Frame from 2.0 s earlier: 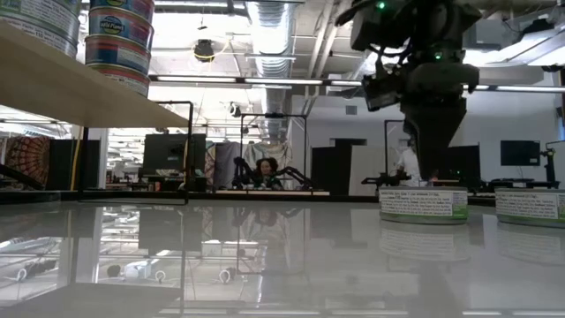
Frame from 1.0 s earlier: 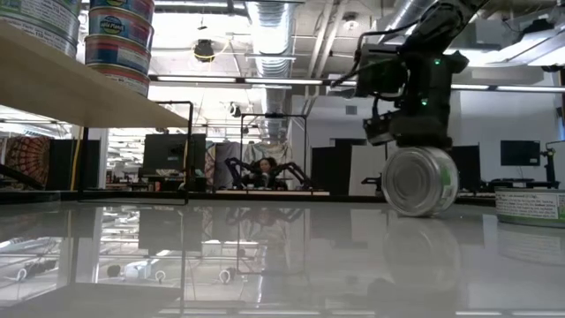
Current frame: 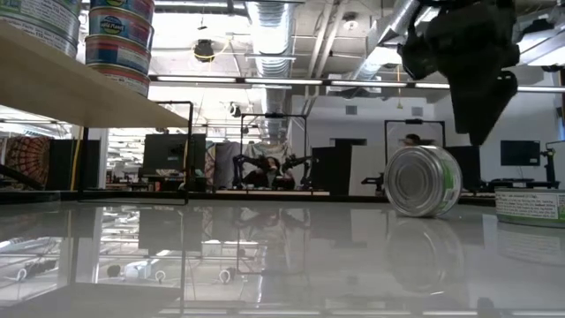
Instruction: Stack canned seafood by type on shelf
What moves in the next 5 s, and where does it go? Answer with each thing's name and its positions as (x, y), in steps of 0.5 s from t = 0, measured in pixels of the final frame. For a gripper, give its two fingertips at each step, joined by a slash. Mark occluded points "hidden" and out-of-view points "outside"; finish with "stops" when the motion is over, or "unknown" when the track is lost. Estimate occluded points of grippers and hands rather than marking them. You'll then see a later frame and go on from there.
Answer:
green-label tuna can: (423, 181) (421, 181) (423, 182) (423, 181) (410, 169) (317, 76) (255, 27) (215, 0) hidden hidden hidden
robot's right gripper: (465, 130)/(476, 142) (402, 139)/(425, 139) (407, 146)/(432, 142) (419, 191)/(442, 176) (436, 185)/(442, 175) (342, 93)/(347, 85) (246, 15)/(254, 8) outside outside outside outside

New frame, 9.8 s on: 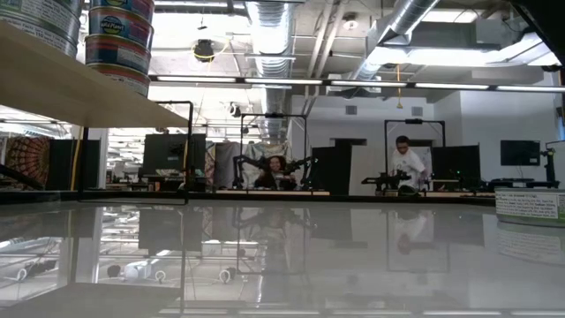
green-label tuna can: (537, 207) (537, 207) (537, 207) (537, 207) (537, 207) (537, 207) (537, 207) (533, 207) (471, 205) (338, 200) (323, 199)
robot's right gripper: outside outside outside outside outside/(273, 18) (494, 99)/(473, 100) outside outside (542, 212)/(534, 200) (360, 187)/(365, 184) (312, 153)/(319, 155)

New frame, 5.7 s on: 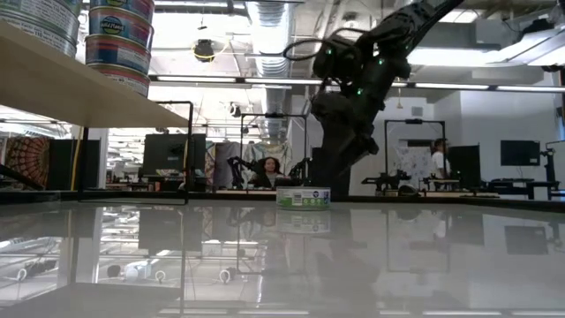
green-label tuna can: (304, 198) (304, 198) (304, 198) (305, 198) (312, 194) (331, 183) (328, 183) (319, 182) (321, 182) (326, 182) (312, 135)
robot's right gripper: (321, 169)/(332, 178) (318, 170)/(325, 176) (318, 172)/(323, 175) (317, 187)/(322, 190) (335, 197)/(336, 198) (347, 187)/(348, 187) (342, 120)/(341, 119) (319, 138)/(303, 135) (332, 173)/(309, 169) (327, 188)/(318, 186) (316, 149)/(311, 150)

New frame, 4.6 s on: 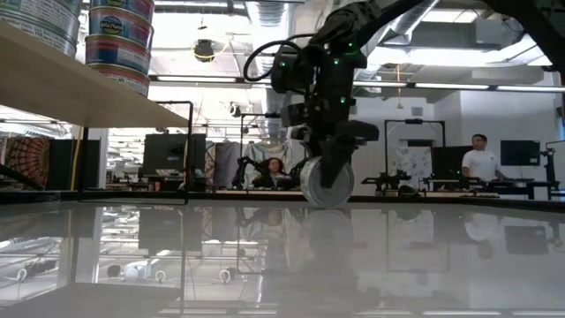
green-label tuna can: (327, 182) (308, 123) (289, 62) (273, 7) (276, 0) hidden hidden hidden hidden hidden hidden
robot's right gripper: (327, 188)/(318, 186) (307, 128)/(302, 131) (287, 61)/(283, 76) outside/(257, 1) outside outside outside outside outside outside outside

